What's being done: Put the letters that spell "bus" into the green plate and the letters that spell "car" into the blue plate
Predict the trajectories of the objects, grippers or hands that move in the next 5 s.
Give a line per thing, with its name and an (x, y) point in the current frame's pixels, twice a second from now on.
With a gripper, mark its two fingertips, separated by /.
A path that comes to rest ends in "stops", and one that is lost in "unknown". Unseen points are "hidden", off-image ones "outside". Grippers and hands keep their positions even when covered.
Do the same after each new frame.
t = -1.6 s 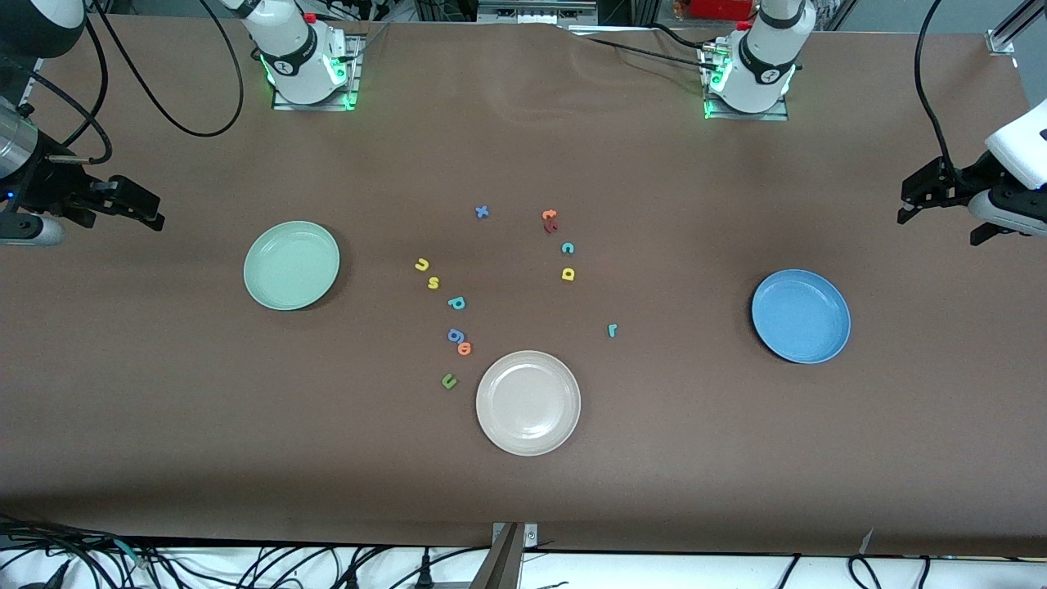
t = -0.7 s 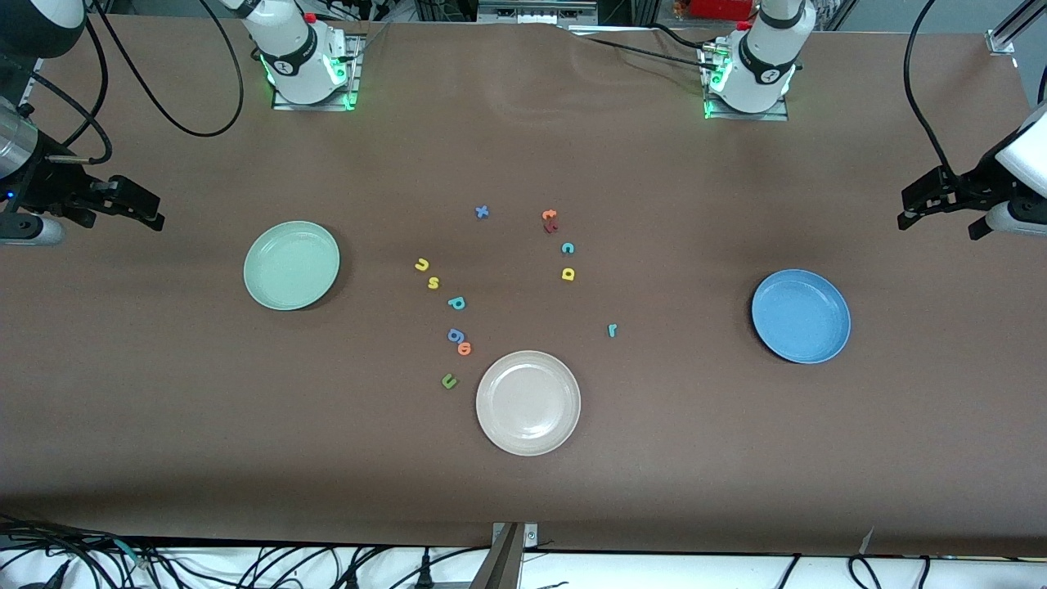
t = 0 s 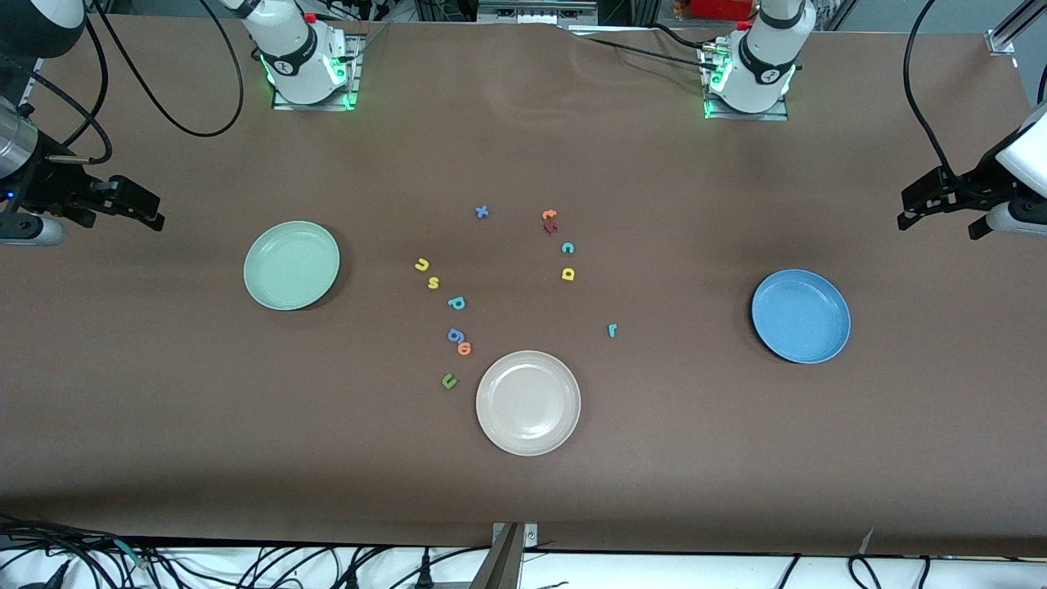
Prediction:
robot's right gripper: (96, 222)/(158, 225) (96, 222)/(158, 225) (96, 222)/(158, 225) (96, 222)/(159, 225) (98, 223)/(160, 226) (97, 220)/(159, 223) (99, 217)/(161, 220) (99, 217)/(161, 219) (101, 216)/(163, 219) (128, 213)/(191, 212) (204, 221)/(263, 217)

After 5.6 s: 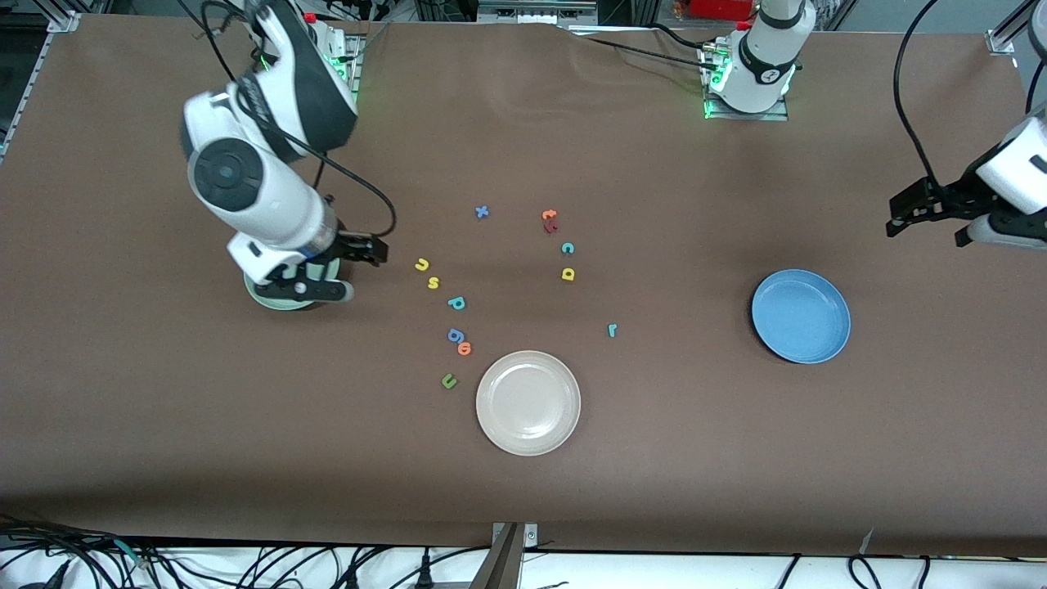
robot's left gripper: (889, 231)/(952, 240) (841, 230)/(900, 242) (767, 257)/(819, 266) (694, 288)/(741, 291) (649, 312)/(693, 308) (615, 330)/(654, 323) (594, 329)/(630, 322) (598, 330)/(633, 329) (608, 334)/(621, 334) (613, 335)/(618, 335) (645, 346)/(650, 347)
robot's right gripper: (324, 259)/(376, 263) (388, 277)/(435, 285) (423, 291)/(466, 299) (434, 298)/(465, 304) (441, 300)/(468, 305) (445, 303)/(466, 306) (436, 309)/(453, 311) (361, 297)/(380, 299) (289, 264)/(308, 264) (273, 258)/(300, 257) (276, 257)/(320, 256)

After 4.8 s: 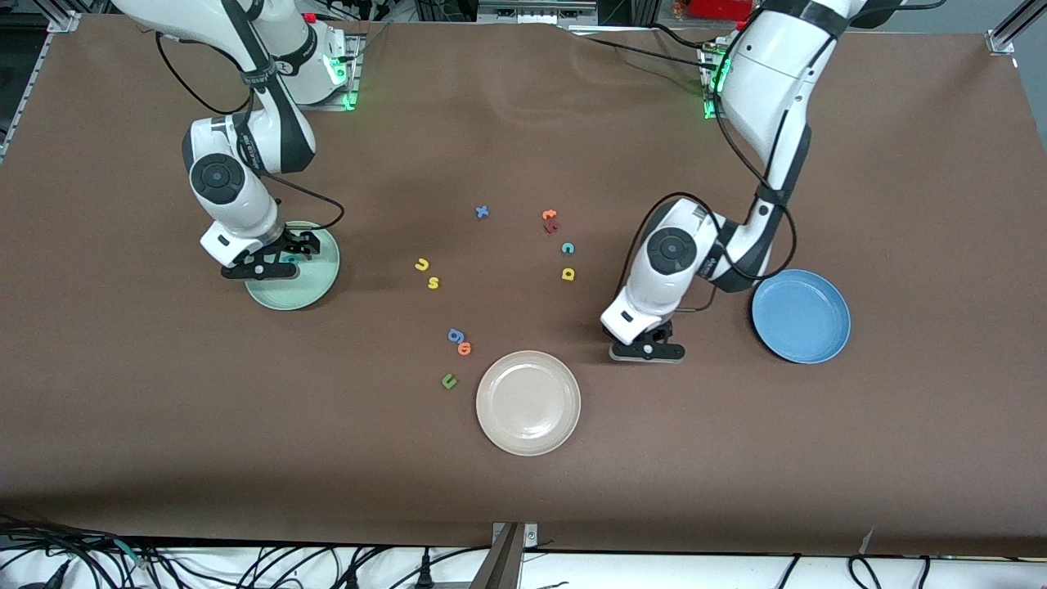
yellow letter s: (434, 283) (434, 283) hidden hidden hidden hidden hidden hidden hidden (299, 268) (299, 268)
robot's left gripper: (628, 343)/(633, 344) (685, 340)/(691, 341) (762, 323)/(767, 324) (805, 304)/(811, 305) (806, 288)/(811, 289) (811, 291)/(816, 291) (804, 295)/(819, 297) (781, 303)/(811, 310) (694, 288)/(728, 294) (619, 280)/(657, 285) (573, 287)/(611, 290)
robot's right gripper: (263, 257)/(307, 256) (320, 263)/(363, 265) (403, 280)/(427, 284) (422, 282)/(445, 286) (428, 285)/(438, 286) (396, 284)/(406, 286) (295, 270)/(305, 270) (286, 264)/(314, 265) (334, 257)/(378, 267) (400, 261)/(424, 274) (411, 261)/(432, 274)

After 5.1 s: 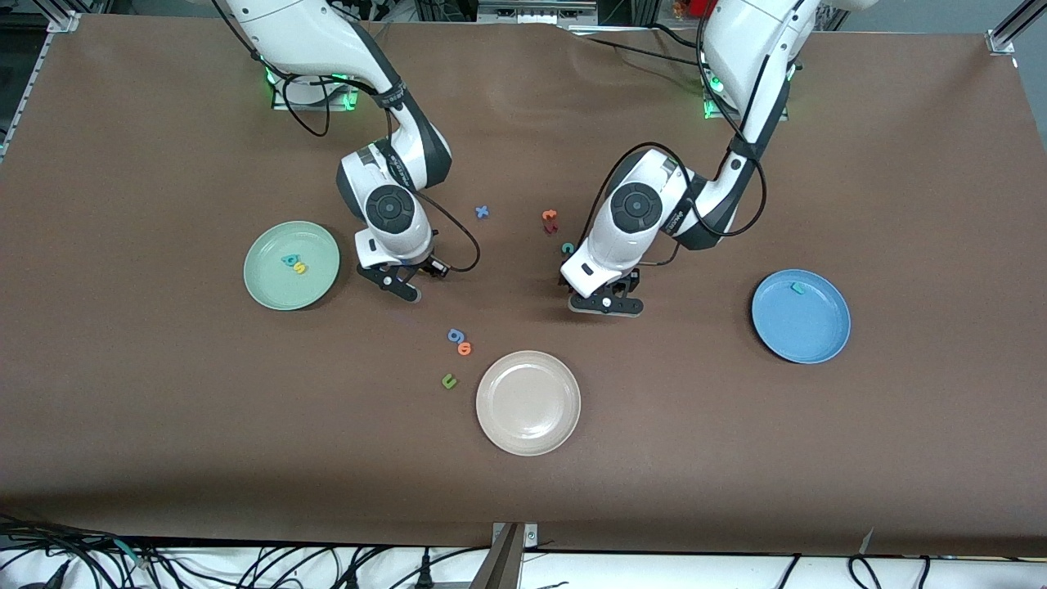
robot's left gripper: (572, 287)/(609, 291) (567, 284)/(604, 287) (559, 275)/(596, 280) (554, 273)/(590, 277) (557, 276)/(584, 279) (561, 277)/(576, 279) (575, 286)/(587, 288) (654, 311)/(667, 314) (760, 330)/(774, 335) (799, 321)/(813, 325) (797, 310)/(816, 317)
robot's right gripper: (410, 261)/(432, 273) (416, 264)/(429, 271) (409, 264)/(419, 269) (341, 269)/(354, 272) (306, 263)/(323, 266) (286, 260)/(333, 268) (226, 246)/(284, 247) (149, 216)/(213, 219) (151, 206)/(215, 209) (116, 188)/(180, 191) (100, 185)/(165, 188)

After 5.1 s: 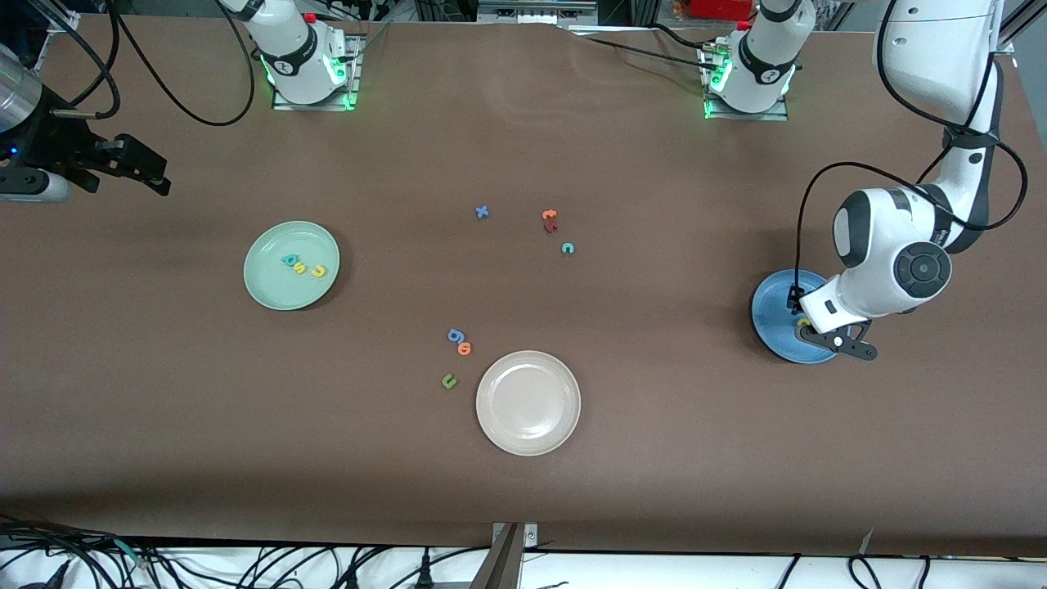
robot's left gripper: (796, 310)/(817, 317) (759, 305)/(792, 317) (659, 269)/(694, 278) (574, 239)/(610, 244) (553, 244)/(585, 249) (555, 244)/(586, 247) (557, 244)/(585, 247) (561, 245)/(581, 247) (565, 247)/(579, 248) (584, 264)/(595, 265) (646, 284)/(658, 287)

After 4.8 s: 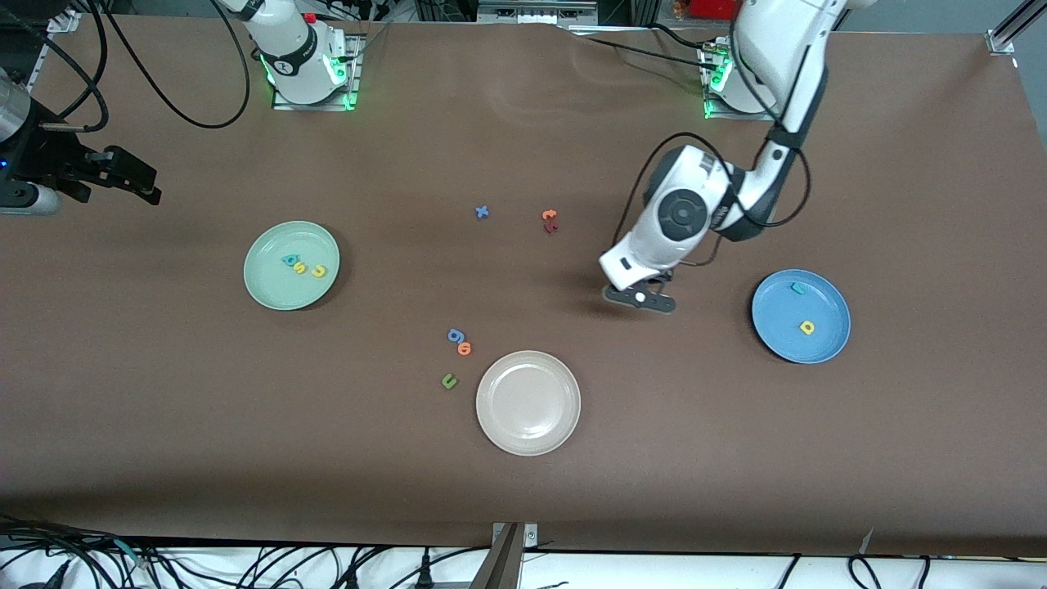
robot's left gripper: (620, 276)/(632, 279) (711, 304)/(723, 309) (775, 311)/(788, 316) (781, 310)/(798, 316) (777, 312)/(820, 328) (808, 310)/(860, 330) (813, 309)/(868, 329) (837, 286)/(896, 309) (873, 257)/(941, 283) (876, 244)/(946, 272) (886, 210)/(957, 238)

